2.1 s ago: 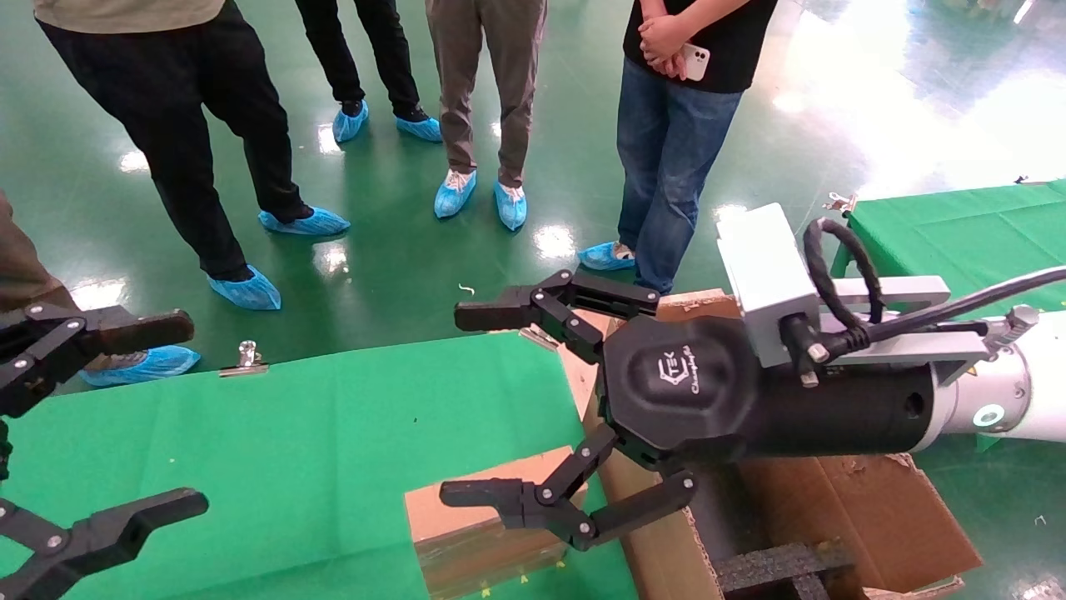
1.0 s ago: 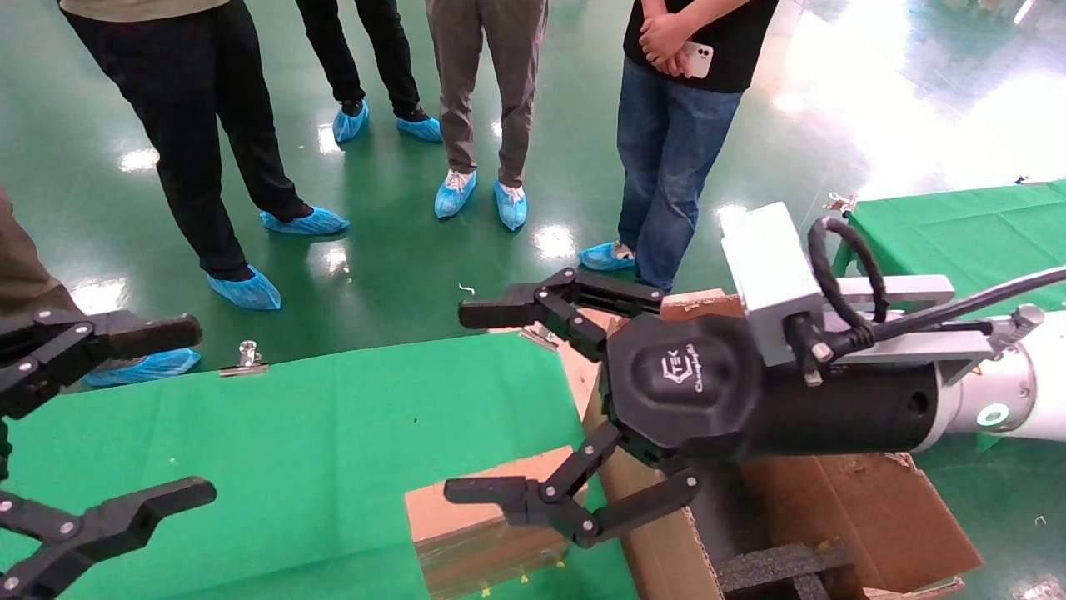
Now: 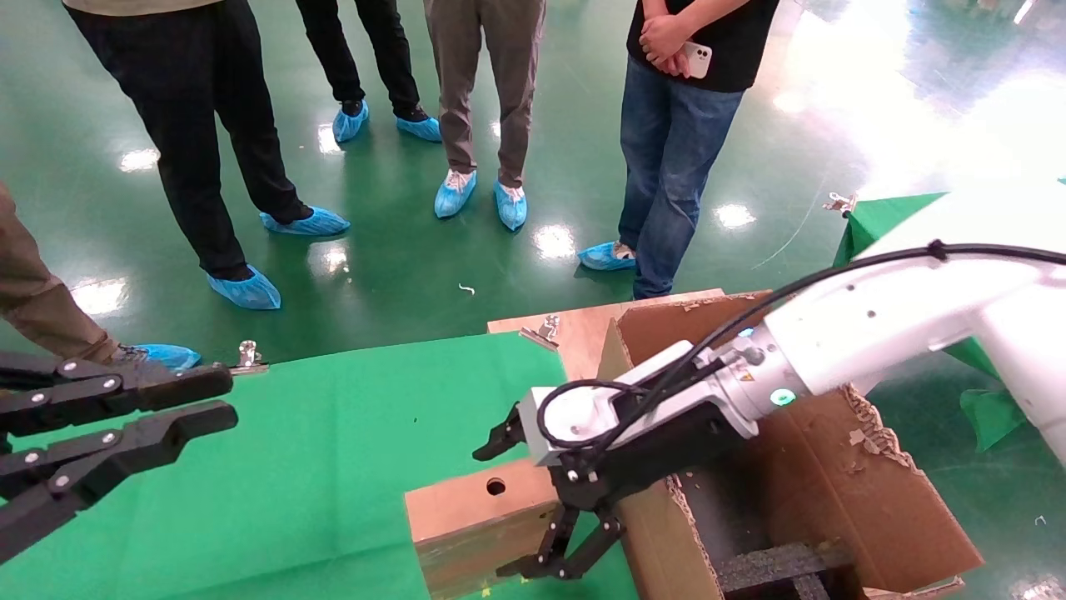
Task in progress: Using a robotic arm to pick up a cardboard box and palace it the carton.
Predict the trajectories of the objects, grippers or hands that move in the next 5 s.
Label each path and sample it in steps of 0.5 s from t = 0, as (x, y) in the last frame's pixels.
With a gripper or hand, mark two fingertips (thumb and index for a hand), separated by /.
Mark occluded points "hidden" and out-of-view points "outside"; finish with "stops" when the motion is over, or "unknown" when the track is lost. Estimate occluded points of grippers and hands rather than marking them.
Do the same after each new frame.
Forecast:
small brown cardboard box: (495, 523) (495, 523) (495, 523) (495, 525) (495, 531) (492, 468) (490, 389) (487, 309) (604, 292) (732, 305) (787, 373)
robot's left gripper: (106, 440)/(102, 402) (107, 424)/(106, 415) (107, 423)/(106, 416) (107, 428)/(105, 411) (102, 456)/(95, 388) (81, 499)/(71, 363) (67, 519)/(56, 354) stops
robot's right gripper: (506, 562)/(484, 471) (540, 557)/(506, 480) (537, 551)/(500, 478) (532, 549)/(497, 479) (525, 544)/(498, 489) (511, 526)/(499, 500) (489, 399)/(483, 380) (497, 280)/(492, 260) (597, 246)/(594, 227) (760, 289)/(759, 271) (807, 358)/(809, 341)

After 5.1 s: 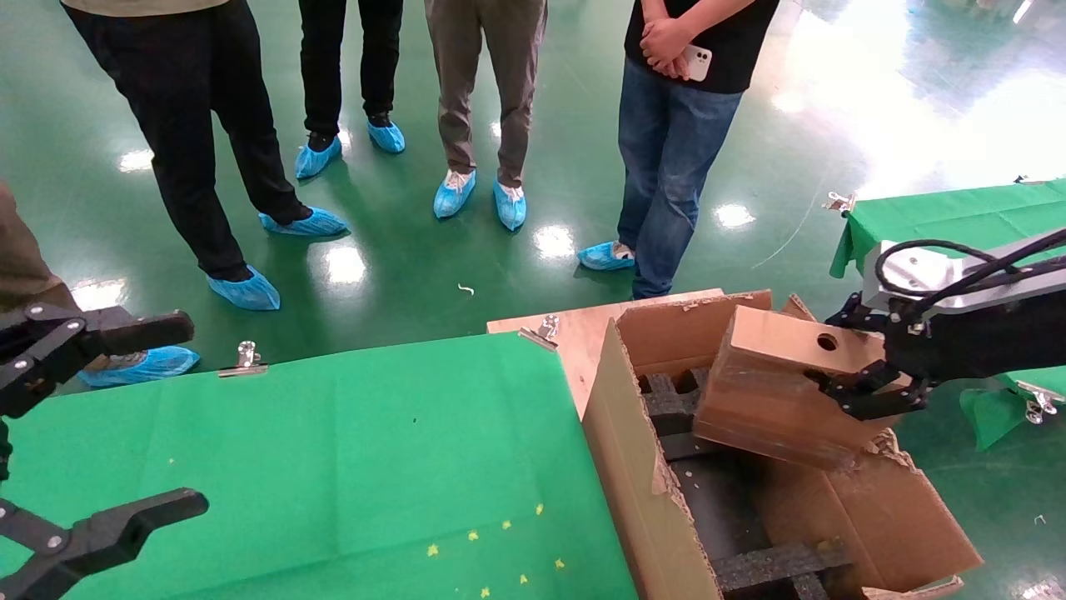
small brown cardboard box: (798, 387) (800, 390) (815, 406) (828, 415) (836, 418) (844, 423) (846, 429) (835, 438) (819, 452) (807, 465) (800, 475)
hand on the left: (685, 57)/(680, 77) (685, 57)/(680, 77) (685, 57)/(680, 77) (687, 57)/(682, 77) (693, 61)/(688, 82) (702, 69)/(696, 90) (712, 76)/(705, 98) (718, 81)/(710, 103) (712, 79)/(704, 100) (706, 77)/(697, 99) (700, 77)/(692, 97)
hand on the right: (645, 27)/(645, 52) (645, 27)/(645, 52) (645, 27)/(645, 52) (643, 25)/(645, 51) (649, 26)/(651, 52) (661, 29)/(662, 56) (672, 34)/(672, 61) (680, 38)/(678, 65) (674, 37)/(672, 62) (665, 35)/(665, 61) (659, 34)/(659, 60)
robot's right gripper: (808, 363)/(809, 347) (808, 365)/(811, 350) (825, 376)/(834, 366) (834, 393)/(845, 387) (842, 389)/(853, 383) (862, 393)/(874, 388) (858, 399)/(870, 395) (844, 412)/(855, 408) (825, 432)/(836, 428) (809, 453)/(819, 450) (800, 474)/(809, 471)

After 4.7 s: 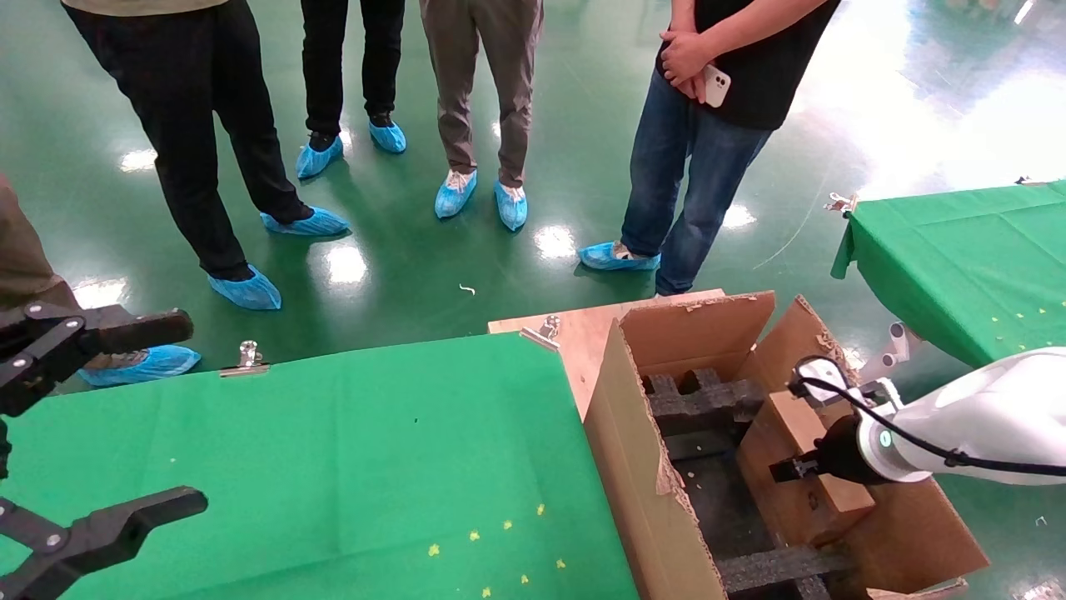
small brown cardboard box: (803, 470) (799, 478) (798, 480) (784, 473) (777, 478) (771, 487) stops
hand on the left: (703, 77)/(695, 98) (699, 77)/(690, 97) (697, 75)/(688, 97) (692, 75)/(685, 95) (691, 75)/(685, 95) (691, 75)/(685, 95) (691, 75)/(685, 95) (691, 75)/(685, 95) (690, 74)/(683, 94) (678, 67)/(671, 87) (671, 61)/(664, 81)
hand on the right: (661, 35)/(661, 60) (657, 34)/(657, 60) (654, 32)/(654, 59) (650, 30)/(652, 58) (650, 30)/(651, 58) (650, 30)/(651, 58) (650, 30)/(651, 58) (650, 30)/(651, 58) (648, 30)/(650, 57) (637, 25)/(639, 51) (628, 21)/(631, 47)
robot's right gripper: (804, 463)/(814, 459) (798, 477)/(807, 474) (796, 479)/(808, 474) (787, 470)/(816, 458) (762, 416)/(809, 397) (674, 317)/(726, 294) (599, 319)/(647, 292) (576, 333)/(621, 301) (520, 373)/(558, 323) (472, 414)/(500, 340) (445, 454)/(460, 346)

